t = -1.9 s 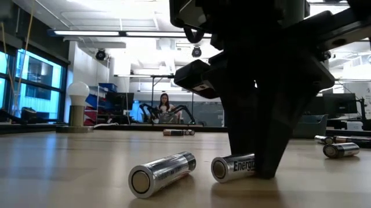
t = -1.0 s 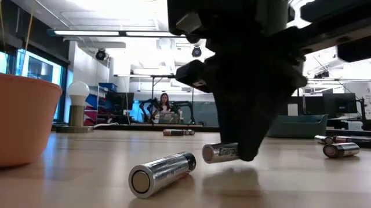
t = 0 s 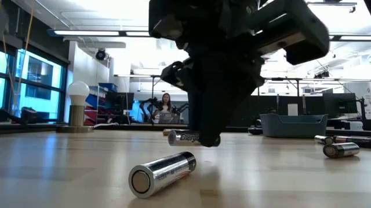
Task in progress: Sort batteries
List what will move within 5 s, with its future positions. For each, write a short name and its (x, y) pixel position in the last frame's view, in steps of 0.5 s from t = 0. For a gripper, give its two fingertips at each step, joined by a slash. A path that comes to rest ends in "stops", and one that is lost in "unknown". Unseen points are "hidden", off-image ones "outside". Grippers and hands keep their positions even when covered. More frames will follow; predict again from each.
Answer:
silver Energizer battery: (162, 174) (162, 174) (162, 174) (162, 174) (162, 174) (162, 174) (166, 177) (170, 169) (94, 79) hidden hidden
robot's right gripper: (205, 135)/(200, 135) (73, 14)/(73, 17) outside outside outside/(44, 15) (205, 15)/(171, 41) (201, 123)/(158, 123) (186, 199)/(175, 194) (90, 45)/(90, 47) outside (139, 56)/(142, 64)

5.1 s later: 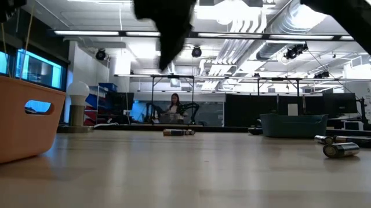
silver Energizer battery: (323, 140) (323, 140) (323, 140) (323, 140) (322, 140) (279, 115) (209, 74) (134, 39) (61, 30) hidden hidden
robot's left gripper: outside outside (134, 15)/(134, 15) (149, 24)/(149, 24) (149, 24)/(149, 24) (149, 24)/(149, 24) (147, 2)/(147, 2) outside outside outside outside
robot's right gripper: (168, 68)/(169, 72) (195, 79)/(197, 82) (250, 93)/(253, 98) (302, 120)/(319, 119) (306, 131)/(324, 130) (306, 144)/(322, 142) (242, 107)/(244, 108) (121, 22)/(123, 26) (24, 2)/(27, 8) (21, 29)/(45, 58) (207, 85)/(207, 88)

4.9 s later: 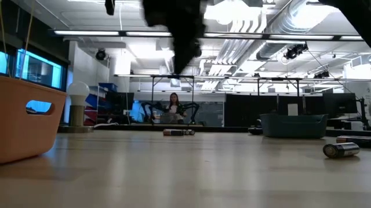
silver Energizer battery: (191, 132) (191, 132) (191, 132) (188, 127) (172, 100) (156, 72) (112, 54) (27, 49) hidden hidden hidden
robot's left gripper: outside outside (147, 6)/(147, 6) (147, 2)/(147, 2) (146, 1)/(146, 1) outside (135, 8)/(135, 8) (135, 5)/(135, 5) (137, 11)/(137, 11) (160, 55)/(160, 55) (172, 106)/(172, 106)
robot's right gripper: (184, 73)/(185, 78) (197, 100)/(208, 105) (187, 118)/(196, 120) (189, 131)/(198, 133) (199, 139)/(203, 139) (179, 84)/(180, 85) (111, 37)/(111, 40) outside (115, 37)/(121, 53) (259, 69)/(256, 77) (272, 70)/(271, 80)

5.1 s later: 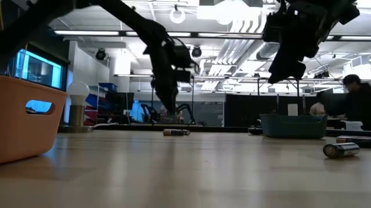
black and copper battery: (172, 132) (172, 132) (179, 98) (191, 62) (196, 39) (195, 30) (192, 36) (200, 45) (230, 83) hidden hidden
teal plastic basket: (294, 126) (294, 126) (294, 126) (294, 126) (284, 126) (271, 125) (270, 125) (267, 125) stops
robot's left gripper: (173, 113)/(172, 113) (168, 133)/(166, 134) (170, 113)/(170, 113) (194, 54)/(194, 53) (192, 42)/(192, 41) (192, 37)/(192, 35) (188, 43)/(187, 41) (190, 44)/(189, 42) (241, 92)/(241, 91) (239, 90)/(243, 84) (190, 55)/(191, 46)
robot's right gripper: (269, 72)/(268, 82) (257, 69)/(258, 78) (244, 51)/(248, 60) (274, 115)/(274, 115) (254, 126)/(254, 126) (247, 122)/(247, 122) (258, 123)/(258, 123) (253, 109)/(253, 109) (271, 66)/(271, 66) (265, 61)/(265, 61) (246, 40)/(246, 40)

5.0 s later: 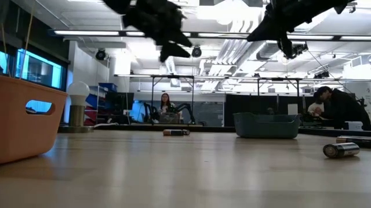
silver Energizer battery: (341, 150) (341, 150) (341, 150) (337, 150) (327, 150) (291, 133) (201, 68) hidden hidden hidden hidden
robot's left gripper: (190, 55)/(191, 46) (208, 78)/(208, 73) (278, 85)/(286, 77) (311, 106)/(331, 100) (324, 146)/(348, 148) (307, 178)/(310, 179) (174, 71)/(174, 70) (21, 19)/(14, 13) outside (108, 44)/(106, 37) (140, 34)/(141, 27)
robot's right gripper: (246, 40)/(246, 40) (239, 43)/(239, 43) (236, 37)/(236, 37) (233, 25)/(233, 25) (235, 28)/(235, 28) (236, 29)/(236, 29) (236, 30)/(236, 30) (236, 32)/(236, 32) (232, 19)/(232, 20) (235, 41)/(240, 46) (311, 106)/(319, 107)

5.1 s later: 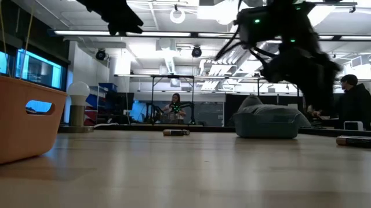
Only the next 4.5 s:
robot's right gripper: (321, 111)/(330, 110) (354, 138)/(364, 135) (340, 136)/(351, 134) (366, 147)/outside (366, 149)/outside (347, 136)/(357, 133) (357, 146)/(366, 142) (338, 133)/(348, 130) (337, 139)/(348, 137) (342, 146)/(350, 144)

